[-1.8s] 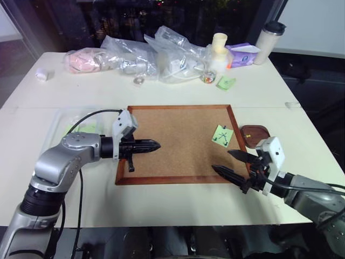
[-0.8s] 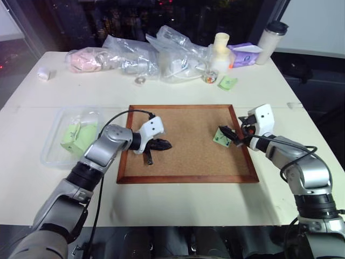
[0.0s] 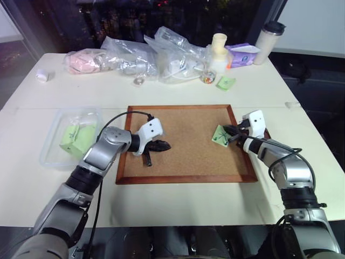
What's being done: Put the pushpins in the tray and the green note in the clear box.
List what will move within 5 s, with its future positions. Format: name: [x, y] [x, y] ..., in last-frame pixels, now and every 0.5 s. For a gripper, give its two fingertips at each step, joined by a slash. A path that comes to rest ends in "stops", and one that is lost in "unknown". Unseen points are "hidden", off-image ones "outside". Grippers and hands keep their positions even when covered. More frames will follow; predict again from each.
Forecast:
blue pushpin: [225, 127] [224, 125] hidden hidden [257, 131] [257, 130] [257, 131] [257, 131] hidden [257, 131] [256, 131]
dark green pushpin: [225, 144] [224, 144] [225, 145] [225, 145] [225, 145] [225, 145] [225, 146] [227, 138] hidden [251, 132] hidden
right gripper: [223, 127]/[226, 126] [223, 125]/[225, 124] [252, 120]/[254, 118] [257, 134]/[260, 133] [251, 130]/[274, 128] [211, 146]/[229, 136] [223, 146]/[226, 145] [225, 138]/[228, 136] [247, 127]/[250, 126] [248, 134]/[263, 132] [225, 138]/[241, 132]

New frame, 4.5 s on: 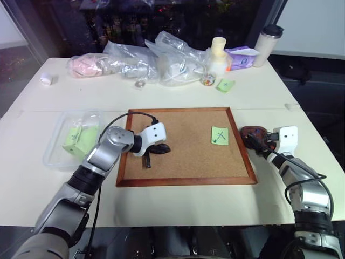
green paper note: [220, 136] [220, 136] [220, 136] [219, 136] [218, 136] [224, 134] [222, 137] [219, 133] [217, 128] stops
dark green pushpin: [215, 140] [215, 140] [215, 140] [213, 140] [211, 140] [215, 132] [216, 128] [216, 122] [217, 116] stops
left gripper: [171, 150]/[170, 148] [171, 150]/[170, 148] [170, 150]/[169, 148] [169, 150]/[168, 148] [167, 149]/[166, 148] [163, 147]/[162, 146] [157, 142]/[156, 140] [173, 104]/[172, 102] [199, 120]/[197, 117] [214, 130]/[206, 121] [220, 127]/[215, 122]
right gripper: [248, 134]/[263, 132] [225, 138]/[241, 132] [201, 142]/[218, 133] [203, 142]/[215, 136] [206, 141]/[212, 138] [213, 132]/[215, 131] [214, 128]/[216, 127] [214, 122]/[217, 120] [215, 116]/[217, 115] stops

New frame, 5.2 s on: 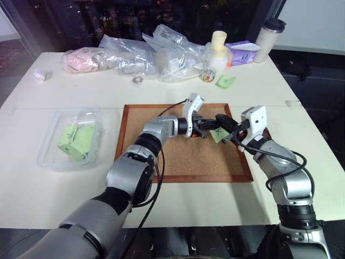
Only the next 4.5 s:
green paper note: [219, 131] [219, 131] [220, 129] [220, 127] [216, 128] [209, 125] [207, 125] [191, 104] [108, 126] [71, 141]
dark green pushpin: [217, 116] [219, 115] [220, 114] hidden hidden hidden hidden hidden [263, 132] [263, 132]
left gripper: [221, 125]/[219, 123] [223, 124]/[221, 122] [223, 123]/[221, 122] [223, 122]/[221, 121] [219, 123]/[218, 122] [215, 121]/[213, 120] [213, 121]/[212, 120] [195, 99]/[193, 97] [108, 120]/[105, 119] [73, 133]/[56, 133]
right gripper: [216, 116]/[218, 114] [218, 115]/[220, 114] [219, 114]/[221, 113] [230, 107]/[232, 106] [248, 111]/[250, 110] [258, 128]/[260, 127] [253, 129]/[269, 131] [240, 116]/[260, 113] [195, 139]/[208, 123] [173, 152]/[181, 131]

